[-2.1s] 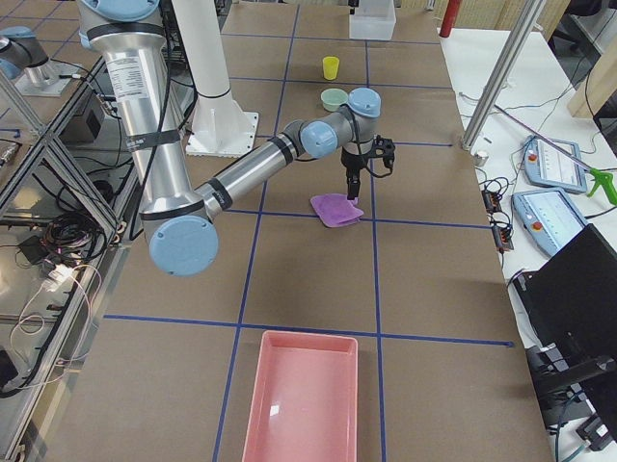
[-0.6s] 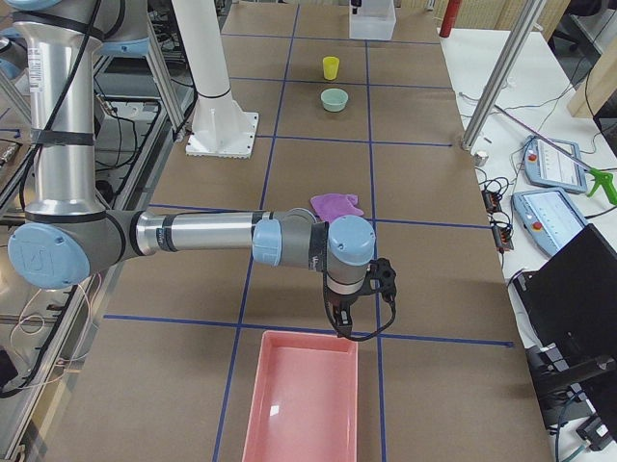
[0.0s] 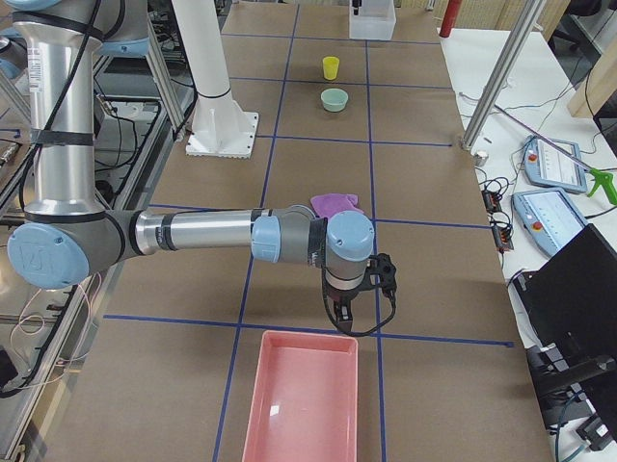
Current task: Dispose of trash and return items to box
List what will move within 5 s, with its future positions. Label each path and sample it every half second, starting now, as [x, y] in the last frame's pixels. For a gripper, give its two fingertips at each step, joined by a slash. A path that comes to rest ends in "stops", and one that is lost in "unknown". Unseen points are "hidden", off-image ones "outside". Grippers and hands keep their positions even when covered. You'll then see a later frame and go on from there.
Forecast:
yellow cup: [331, 67] [331, 67] [331, 67] [331, 67] [331, 67] [341, 47] [351, 27] [362, 7] [366, 9] [370, 14] [372, 19]
robot's left gripper: [365, 2]/[361, 11] [356, 23]/[354, 32] [346, 38]/[344, 48] [340, 49]/[338, 59] [339, 54]/[337, 60] [339, 51]/[339, 51] [356, 22]/[356, 22] outside outside [378, 1]/[378, 1] [379, 9]/[379, 9]
robot's right gripper: [336, 290]/[341, 326] [336, 279]/[341, 314] [334, 279]/[339, 313] [333, 279]/[338, 313] [333, 279]/[338, 313] [333, 278]/[338, 312] [332, 277]/[336, 311] [334, 239]/[335, 269] [332, 212]/[331, 237] [322, 205]/[321, 228] [318, 200]/[317, 222]

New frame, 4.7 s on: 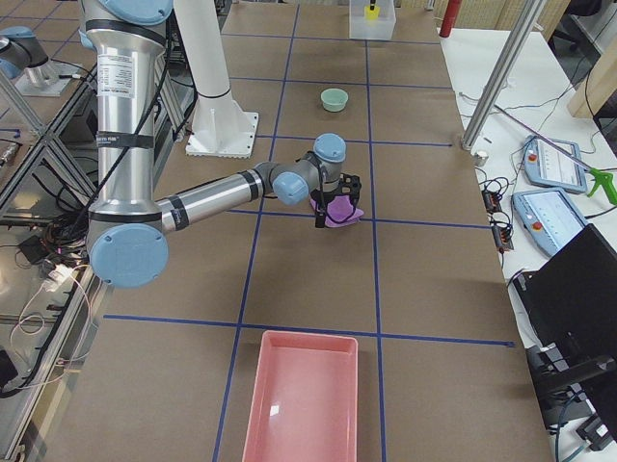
purple cloth: [335, 209] [335, 209] [335, 209] [335, 210] [339, 212] [350, 217] [342, 252] [327, 290] [316, 311] [309, 346] [304, 385]
robot's left gripper: [378, 6]/[378, 6] [380, 10]/[380, 10] [382, 10]/[382, 11] [388, 3]/[387, 11] [393, 6]/[396, 13] [381, 36]/[386, 43] [357, 67]/[361, 75] [343, 81]/[346, 90] [338, 89]/[339, 95] [345, 74]/[345, 74] [356, 52]/[356, 52]
robot's right gripper: [319, 204]/[318, 227] [323, 197]/[322, 219] [345, 195]/[344, 215] [349, 203]/[348, 216] [349, 207]/[349, 208] [362, 209]/[362, 210] [354, 247]/[355, 248] [335, 285]/[336, 286] [329, 307]/[329, 309] [315, 363]/[316, 365] [308, 386]/[312, 402]

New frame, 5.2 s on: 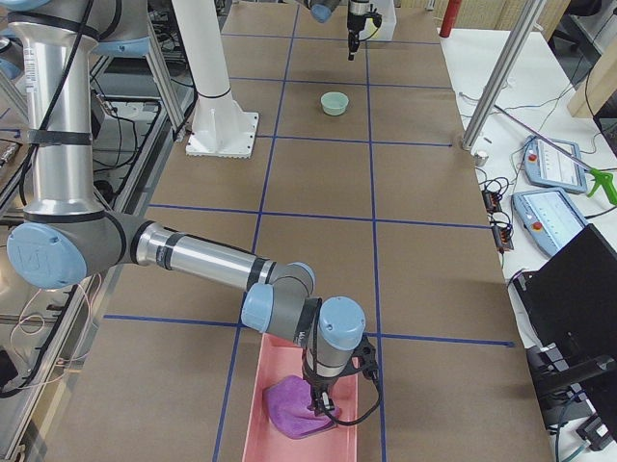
mint green bowl: [334, 103] [334, 103] [334, 103] [335, 102] [340, 98] [351, 64] [361, 29] [370, 1] [370, 4] [369, 7] [369, 10]
robot's left gripper: [355, 58]/[355, 58] [343, 77]/[344, 84] [341, 84]/[342, 94] [338, 94]/[338, 98] [345, 86]/[345, 86] [359, 42]/[359, 42] outside outside outside outside outside
robot's right gripper: [308, 381]/[315, 407] [309, 372]/[319, 412] [308, 373]/[317, 413] [309, 374]/[319, 414] [312, 372]/[322, 412] [314, 371]/[324, 412] [315, 365]/[326, 405] [325, 344]/[333, 383] [337, 288]/[341, 324] [338, 253]/[339, 286] [336, 252]/[337, 285]

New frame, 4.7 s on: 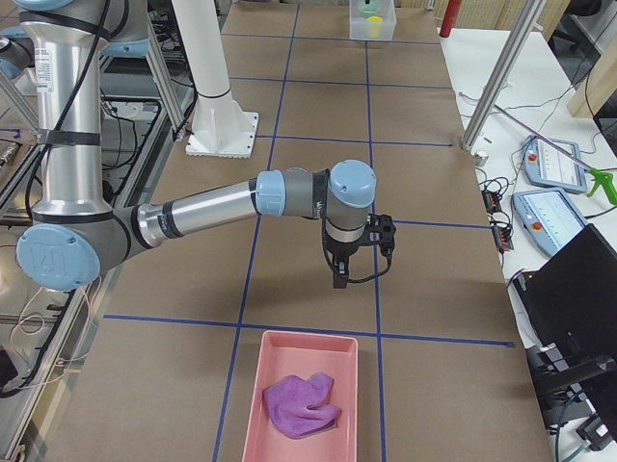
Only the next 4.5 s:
robot's left gripper: outside outside outside outside outside outside/[364, 2] outside/[351, 1] stops
robot's right gripper: [337, 252]/[338, 284] [336, 252]/[337, 285] [332, 248]/[333, 281] [326, 243]/[325, 275] [322, 253]/[321, 285] [317, 264]/[315, 297] [309, 271]/[306, 304] [308, 271]/[305, 304] [310, 268]/[308, 301] [310, 265]/[309, 297]

